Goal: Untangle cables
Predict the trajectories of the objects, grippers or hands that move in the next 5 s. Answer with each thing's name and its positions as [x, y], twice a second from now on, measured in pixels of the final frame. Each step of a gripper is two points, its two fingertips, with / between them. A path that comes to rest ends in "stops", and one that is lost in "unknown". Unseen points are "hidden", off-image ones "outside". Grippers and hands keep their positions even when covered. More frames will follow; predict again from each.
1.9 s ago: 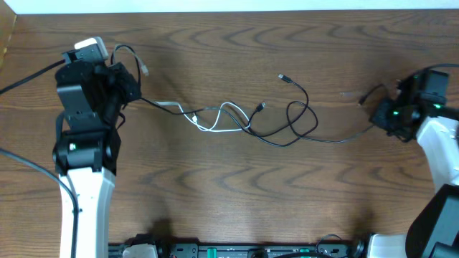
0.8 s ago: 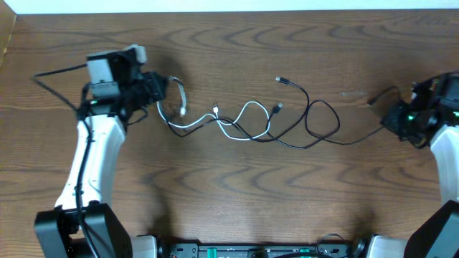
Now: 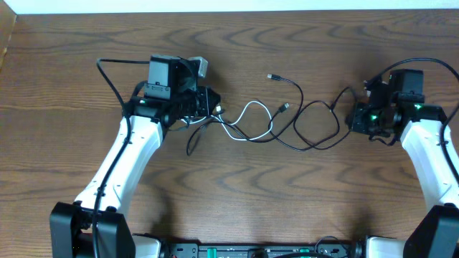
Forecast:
long black cable: [231, 125] [237, 133] [240, 138] stops
short black cable: [317, 126] [310, 129] [306, 130] stops
robot's left gripper: [217, 99]/[220, 99] [225, 110]/[229, 111] [226, 111]/[230, 111] [229, 112]/[237, 114] [235, 121]/[243, 125] [255, 116]/[266, 126] [256, 114]/[266, 124] [257, 97]/[268, 109] [245, 100]/[258, 112] [247, 111]/[253, 117] [248, 118]/[249, 119]
robot's right gripper: [343, 120]/[350, 121] [311, 125]/[342, 126] [311, 125]/[347, 119] [294, 127]/[329, 120] [298, 123]/[333, 122] [297, 125]/[331, 123] [296, 126]/[330, 125] [296, 127]/[331, 126] [294, 129]/[328, 127] stops

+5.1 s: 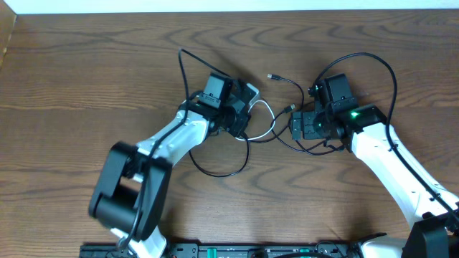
white cable: [237, 118] [237, 106] [235, 105] [237, 106] [243, 97] [255, 93] [254, 99] [256, 101] [258, 103] [272, 99] [321, 88]
short black cable: [306, 130] [301, 128] [300, 127] [298, 125] [296, 121] [295, 118] [291, 120] [290, 120] [290, 120] [291, 121] [298, 121]
robot's left gripper: [248, 115]/[249, 116] [233, 65]/[235, 66] [230, 64]/[232, 65] [228, 64]/[230, 65] [227, 74]/[228, 76] [229, 80]/[230, 81] [230, 81]/[231, 82] [235, 81]/[237, 82] [235, 88]/[236, 89] [215, 103]/[216, 104] [199, 100]/[215, 106]
robot's right gripper: [292, 126]/[326, 124] [273, 113]/[303, 108] [250, 111]/[276, 96] [256, 107]/[256, 107] [258, 90]/[258, 90] [279, 83]/[285, 79] [274, 92]/[294, 81] [263, 90]/[291, 75] [274, 83]/[274, 83] [294, 87]/[294, 87] [354, 55]/[354, 55]

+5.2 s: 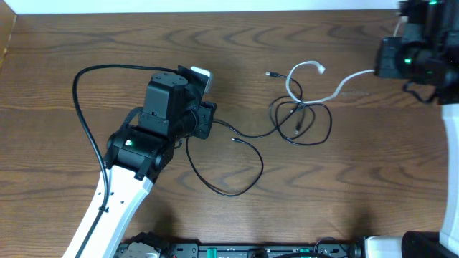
white cable: [341, 83] [402, 106] [416, 116] [423, 136] [423, 145] [423, 146] [430, 163] hidden hidden hidden hidden
short black cable: [301, 122] [310, 122] [310, 122] [320, 130] [323, 135] stops
robot's left gripper: [199, 100]/[215, 106] [199, 102]/[215, 108] [199, 102]/[215, 108] [200, 102]/[216, 109] [201, 106]/[217, 111] [200, 109]/[216, 114] stops
robot's right gripper: [390, 56]/[390, 56] outside outside outside outside outside outside outside outside outside outside

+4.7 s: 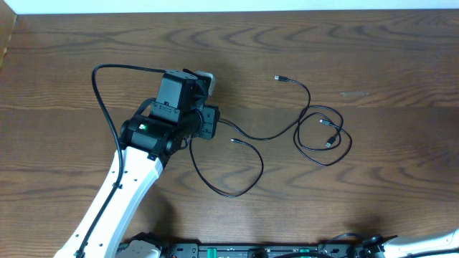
robot's left gripper: [203, 110]/[218, 114] [202, 110]/[218, 114] [203, 109]/[219, 113] [201, 110]/[219, 115] [196, 99]/[229, 110] [196, 99]/[229, 110] [192, 97]/[227, 106] [200, 108]/[233, 118] [232, 116]/[254, 140] [238, 120]/[252, 138] [215, 110]/[230, 125]
robot's right gripper: outside outside outside outside [436, 76]/outside [361, 87]/[400, 92] [340, 92]/[380, 89] [327, 123]/[362, 124] [319, 129]/[351, 128] [314, 136]/[345, 135] [311, 138]/[341, 137]

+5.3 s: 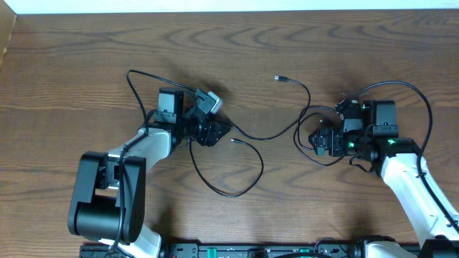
short black cable: [323, 135] [323, 135] [323, 135] [323, 135] [323, 135] [323, 135] [321, 134] [320, 134] [319, 134] [315, 120] [311, 96]
robot's left gripper: [216, 116]/[229, 128] [217, 115]/[230, 127] [231, 125]/[233, 127] [234, 124]/[245, 135] [239, 121]/[250, 131] [239, 109]/[251, 121] [237, 113]/[250, 125] [236, 117]/[249, 128] stops
robot's right gripper: [310, 138]/[340, 137] [307, 138]/[337, 137] [307, 138]/[336, 137] [312, 136]/[343, 137] [325, 140]/[358, 148] [332, 145]/[354, 151] [336, 142]/[345, 145] [327, 134]/[335, 136] [329, 130]/[334, 132] [314, 110]/[314, 110] [317, 55]/[317, 55]

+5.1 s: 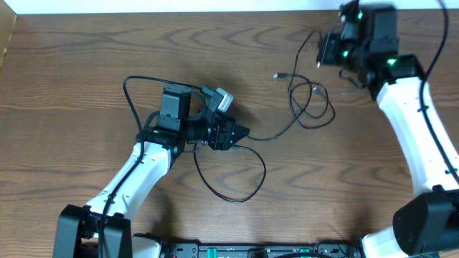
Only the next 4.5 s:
short black cable: [310, 92] [324, 89] [337, 86] [339, 87] [323, 94] [322, 122] [321, 144] stops
robot's right gripper: [321, 41]/[321, 41] outside [418, 20]/[418, 20] [382, 72]/[382, 72] [348, 97]/[348, 97] [330, 88]/[369, 91] [328, 97]/[364, 102] [301, 121]/[330, 124] [299, 129]/[312, 131] [297, 126]/[308, 127]

